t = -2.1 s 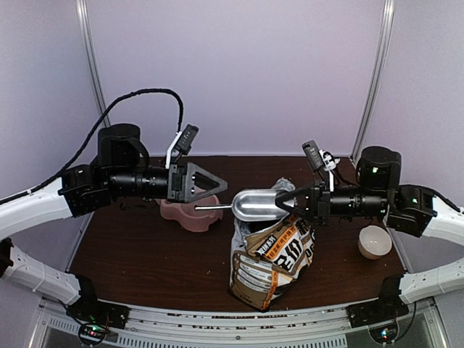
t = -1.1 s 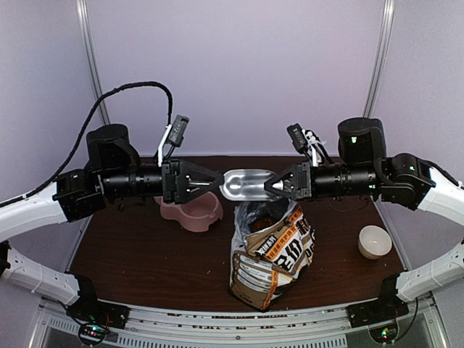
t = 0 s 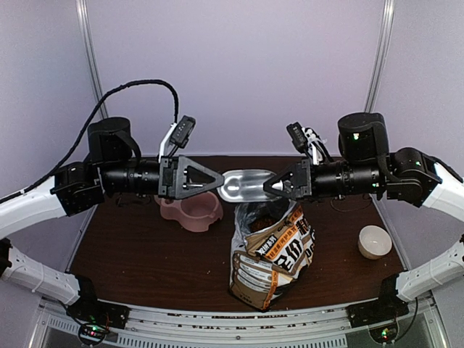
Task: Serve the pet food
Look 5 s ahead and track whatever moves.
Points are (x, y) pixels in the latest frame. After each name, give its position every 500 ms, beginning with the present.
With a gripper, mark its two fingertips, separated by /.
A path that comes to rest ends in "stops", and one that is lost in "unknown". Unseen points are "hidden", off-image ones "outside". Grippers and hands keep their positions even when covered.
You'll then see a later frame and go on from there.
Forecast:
left gripper: (223, 181)/(221, 178) (224, 183)/(221, 181) (223, 187)/(221, 183) (225, 187)/(222, 185) (223, 188)/(220, 186) (221, 189)/(219, 186) (220, 189)/(218, 186) (218, 189)/(217, 186) (216, 189)/(215, 187) (215, 190)/(213, 188) (213, 179)/(212, 178)
right gripper: (263, 186)/(265, 185) (263, 182)/(265, 181) (262, 183)/(265, 182) (262, 186)/(265, 185) (262, 186)/(265, 184) (261, 187)/(264, 185) (261, 188)/(264, 186) (260, 189)/(263, 187) (260, 189)/(262, 188) (260, 191)/(262, 189) (290, 179)/(290, 182)

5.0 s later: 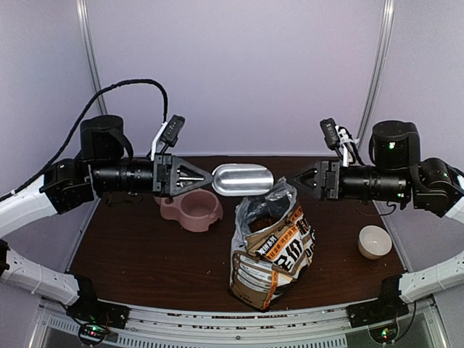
metal scoop: (234, 180) (251, 203) (264, 219) (274, 233) (271, 230) (266, 219) (265, 206) (265, 201) (264, 197) (249, 187) (214, 181)
left gripper: (213, 178)/(212, 177) (236, 199)/(237, 196) (254, 214)/(256, 211) (266, 225)/(267, 222) (261, 224)/(263, 221) (254, 219)/(255, 216) (246, 205)/(247, 202) (246, 200)/(247, 197) (245, 198)/(245, 195) (230, 189)/(230, 186) (196, 185)/(196, 182)
right gripper: (293, 178)/(292, 181) (285, 200)/(288, 196) (296, 202)/(297, 199) (295, 207)/(295, 204) (299, 209)/(299, 206) (306, 207)/(307, 205) stops

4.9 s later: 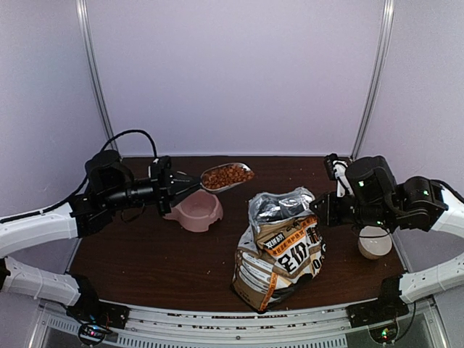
metal scoop: (220, 179) (174, 191) (176, 199) (177, 200) (178, 197) (177, 194) (174, 191) (179, 158) (220, 163) (243, 179) (249, 187)
left gripper: (202, 183)/(201, 180) (161, 197)/(160, 194) (164, 202)/(163, 199) (166, 201)/(166, 198) (167, 197)/(168, 194) (167, 192)/(168, 189) (167, 188)/(168, 186) (170, 156)/(171, 153) (207, 159)/(208, 156) (228, 173)/(229, 171) (233, 182)/(234, 179)
right gripper: (309, 207)/(310, 204) (308, 207)/(309, 204) (307, 206)/(308, 203) (306, 206)/(306, 203) (304, 206)/(305, 203) (303, 206)/(303, 203) (302, 204)/(303, 201) (301, 199)/(302, 196) (305, 191)/(307, 189) (308, 190)/(310, 188) (310, 193)/(311, 190)

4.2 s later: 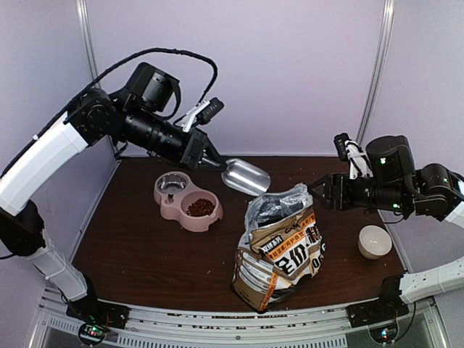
metal scoop: (239, 174) (245, 182) (250, 190) (256, 198) (262, 206) (267, 214) (266, 209) (259, 190) (259, 184) (263, 190) (267, 195)
left gripper: (225, 167)/(226, 165) (230, 176)/(231, 173) (234, 185)/(236, 182) (239, 194)/(240, 191) (244, 203)/(245, 200) (249, 212)/(250, 209) (248, 208)/(248, 205) (241, 191)/(242, 188) (240, 185)/(240, 181) (243, 190)/(243, 186) (244, 194)/(244, 189)
right gripper: (307, 189)/(309, 186) (309, 191)/(310, 189) (310, 194)/(311, 191) (311, 196)/(312, 194) (313, 199)/(314, 196) (314, 201)/(315, 198) (315, 202)/(316, 199) (319, 195)/(321, 191) (313, 192)/(317, 185) (296, 198)/(302, 186) (290, 195)/(292, 189)

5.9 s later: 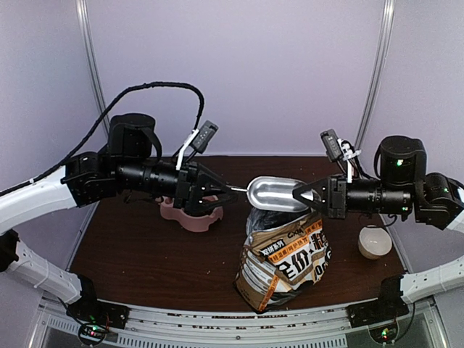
metal scoop: (271, 194) (268, 195) (266, 196) (264, 198) (264, 199) (252, 212) (237, 206) (217, 195) (210, 189) (201, 188) (190, 189)
pet food bag: (283, 251) (283, 251) (283, 251) (283, 251) (283, 251) (283, 251) (283, 251) (281, 249) (262, 226) (249, 218) (245, 214)
left gripper: (237, 199)/(229, 187) (238, 199)/(232, 190) (241, 199)/(235, 192) (246, 200)/(241, 196) (241, 199)/(241, 196) (233, 210)/(233, 207) (216, 204)/(216, 202) (196, 194)/(196, 192) (187, 190)/(187, 187) (178, 190)/(178, 187) (167, 190)/(167, 187)
right gripper: (292, 193)/(295, 190) (289, 195)/(292, 192) (287, 196)/(290, 193) (284, 197)/(287, 194) (286, 197)/(289, 192) (301, 191)/(304, 189) (314, 194)/(315, 192) (304, 198)/(304, 194) (260, 171)/(259, 168) (235, 175)/(234, 172) (229, 183)/(228, 179)

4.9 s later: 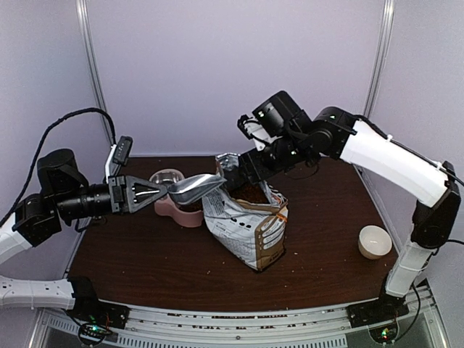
metal scoop: (191, 189) (188, 184) (203, 180) (207, 197) (219, 231) (245, 232) (263, 229) (256, 222) (253, 217) stops
pet food bag: (245, 214) (251, 211) (277, 201) (275, 217) (271, 230) (276, 233) (282, 234) (287, 226) (287, 223) stops
left gripper: (167, 191)/(167, 188) (166, 185)/(166, 182) (183, 179)/(183, 177) (190, 194)/(190, 191) (207, 228)/(207, 225) (232, 232)/(232, 229) (251, 232)/(251, 229) (246, 228)/(245, 225) (239, 222)/(239, 219) (240, 220)/(239, 217) (240, 218)/(239, 215)
right gripper: (227, 184)/(225, 180) (251, 172)/(249, 168) (282, 153)/(280, 150) (263, 183)/(262, 179) (244, 211)/(243, 207) (250, 217)/(250, 213) (256, 216)/(256, 213) (268, 201)/(268, 198) (273, 195)/(273, 191) stops

